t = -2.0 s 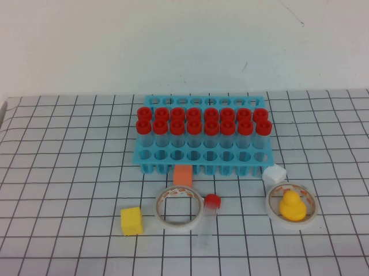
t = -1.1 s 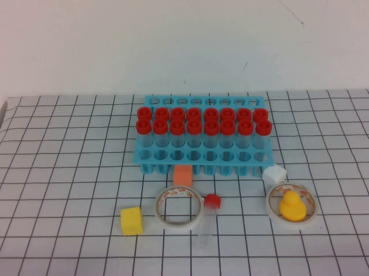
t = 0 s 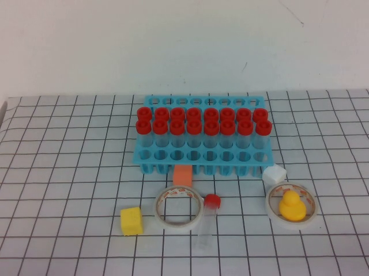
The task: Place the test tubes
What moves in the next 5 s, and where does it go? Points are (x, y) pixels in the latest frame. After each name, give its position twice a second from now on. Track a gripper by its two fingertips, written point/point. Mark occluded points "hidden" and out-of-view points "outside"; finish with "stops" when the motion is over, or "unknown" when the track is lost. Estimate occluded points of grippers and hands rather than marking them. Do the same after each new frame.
clear test tube with red cap: (208, 221) (208, 221) (208, 221) (208, 221) (208, 221) (212, 222) (217, 222) (221, 222) (209, 191) (197, 159) (190, 134)
left gripper: outside (1, 247)/(14, 252) (63, 237)/(80, 247) (124, 226)/(145, 241) (186, 216)/(211, 236) (193, 218)/(214, 234) (200, 221)/(216, 233) (208, 223)/(219, 231) (196, 200)/(212, 210) (184, 178)/(205, 188) (181, 156)/(203, 166)
right gripper: outside outside outside outside outside outside outside outside outside (352, 189)/(360, 172) (286, 154)/(296, 131)

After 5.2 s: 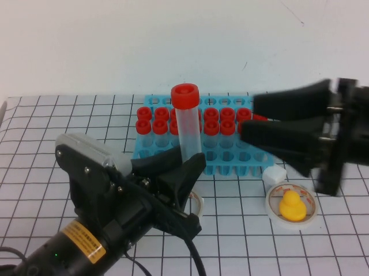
clear test tube with red cap: (189, 125) (187, 124) (189, 124) (199, 112) (205, 103) (202, 109) (192, 132) (168, 116) (142, 89) hidden hidden
left gripper: (181, 148)/(204, 156) (180, 147)/(204, 155) (179, 148)/(203, 157) (125, 168)/(149, 180) (72, 233)/(86, 246) outside outside outside outside outside outside
right gripper: (241, 131)/(254, 103) (167, 114)/(188, 79) (162, 107)/(176, 84) (172, 91)/(184, 71) (178, 81)/(191, 61) (176, 86)/(189, 67) (166, 113)/(176, 95) (152, 97)/(166, 86) (138, 69)/(157, 67) (112, 100)/(132, 93) (134, 110)/(151, 104)

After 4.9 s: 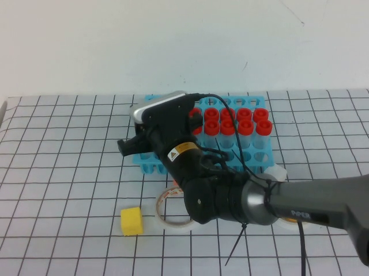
clear test tube with red cap: hidden (139, 126) (138, 134) (142, 133) hidden hidden hidden hidden (145, 148) stops
right gripper: (137, 110)/(153, 105) (122, 109)/(140, 101) (120, 119)/(138, 109) (126, 119)/(143, 109) (123, 116)/(140, 107) (125, 119)/(142, 111) (132, 127)/(148, 119) (125, 117)/(145, 109) (108, 91)/(133, 84) (198, 129)/(215, 119) (315, 183)/(321, 168)

